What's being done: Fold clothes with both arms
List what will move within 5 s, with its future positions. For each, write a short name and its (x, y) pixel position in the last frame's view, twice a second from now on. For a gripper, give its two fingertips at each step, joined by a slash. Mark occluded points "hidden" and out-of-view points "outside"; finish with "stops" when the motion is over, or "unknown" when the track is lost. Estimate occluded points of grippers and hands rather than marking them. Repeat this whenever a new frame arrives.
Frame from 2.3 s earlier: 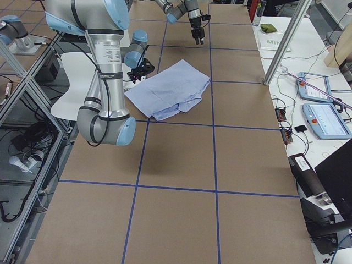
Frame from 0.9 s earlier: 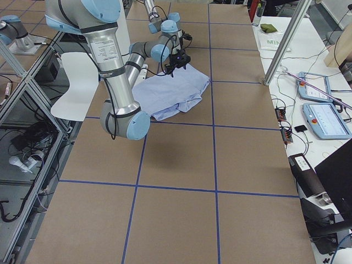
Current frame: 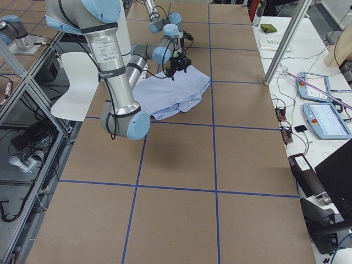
light blue shirt: (169, 90) (182, 86) (196, 81) stops
robot's left gripper: (183, 62)/(183, 62) (204, 55)/(204, 55) (227, 59)/(227, 59) (227, 57)/(230, 59) (220, 51)/(224, 53) (220, 50)/(224, 53) (219, 50)/(224, 53) (219, 50)/(224, 53) (218, 50)/(223, 53) (194, 51)/(199, 52) (169, 57)/(174, 60)
robot's right gripper: (185, 73)/(174, 80) (185, 74)/(174, 80) (183, 74)/(172, 81) (175, 74)/(165, 81) (167, 83)/(158, 90) (166, 85)/(157, 92) (167, 88)/(162, 92) (167, 88)/(163, 92) (165, 88)/(165, 88) (161, 85)/(161, 85) (160, 85)/(160, 85)

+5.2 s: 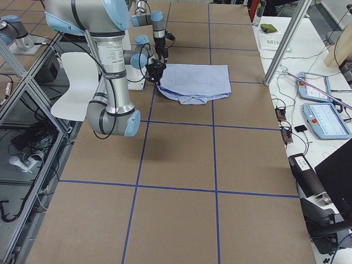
light blue shirt: (194, 83) (194, 83) (194, 83) (194, 83) (196, 82) (198, 81) (200, 81) (204, 82) (206, 82) (208, 82) (209, 82)
robot's left gripper: (161, 60)/(166, 63) (154, 64)/(158, 67) (155, 65)/(158, 68) (158, 65)/(158, 65) (163, 51)/(163, 51) (181, 39)/(181, 39) (188, 39)/(189, 39) (200, 41)/(200, 41) (210, 46)/(210, 46) (218, 53)/(218, 53) (224, 56)/(227, 56)
robot's right gripper: (160, 85)/(160, 85) (160, 86)/(160, 86) (160, 85)/(160, 86) (160, 85)/(160, 85) (162, 78)/(162, 78) (174, 70)/(174, 70) (185, 70)/(185, 70) (201, 73)/(200, 73) (214, 75)/(214, 75) (221, 81)/(221, 81) (233, 86)/(230, 89)

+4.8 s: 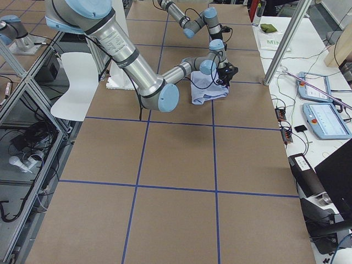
robot's left gripper: (222, 57)/(223, 57) (225, 52)/(232, 53) (222, 39)/(226, 40) (217, 18)/(216, 22) outside/(211, 4) outside outside outside outside stops
robot's right gripper: (228, 86)/(227, 87) (241, 85)/(235, 92) (243, 97)/(237, 108) (239, 114)/(236, 128) (222, 138)/(224, 154) (196, 157)/(197, 175) (186, 159)/(186, 177) (186, 159)/(187, 177) (186, 159)/(187, 178) (189, 159)/(190, 177) (190, 160)/(191, 178)

